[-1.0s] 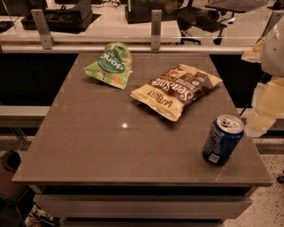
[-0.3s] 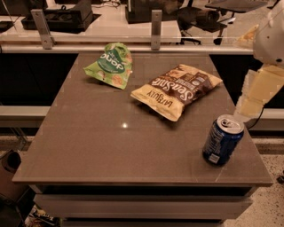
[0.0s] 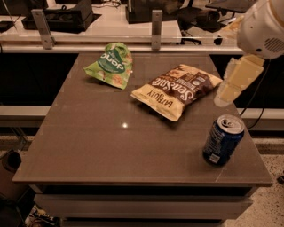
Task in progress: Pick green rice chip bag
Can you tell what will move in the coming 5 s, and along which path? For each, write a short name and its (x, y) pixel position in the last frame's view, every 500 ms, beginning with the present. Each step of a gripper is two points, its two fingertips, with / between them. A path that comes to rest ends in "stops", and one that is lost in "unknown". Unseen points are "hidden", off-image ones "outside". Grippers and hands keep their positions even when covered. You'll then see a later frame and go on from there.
robot gripper: (219, 104)/(219, 34) (188, 90)/(194, 28) (161, 84)/(171, 29) (145, 84)/(156, 32) (140, 82)/(150, 32) (122, 83)/(130, 38) (112, 81)/(120, 42) (104, 80)/(114, 44) (97, 81)/(109, 47) (93, 85)/(107, 51) (90, 86)/(105, 54)

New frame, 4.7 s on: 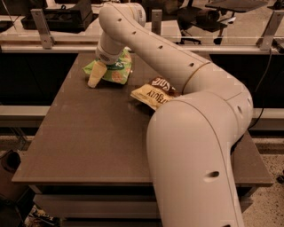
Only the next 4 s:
green rice chip bag: (111, 65) (107, 68) (106, 68) (106, 67) (106, 67) (107, 65) (108, 58) (108, 49) (109, 39)
robot gripper: (91, 86)/(106, 53) (89, 85)/(104, 55) (89, 84)/(102, 58) (90, 82)/(99, 62) (91, 79)/(97, 66) (91, 76)/(97, 65) (92, 67)/(97, 57) (93, 58)/(98, 48) (93, 48)/(98, 39)

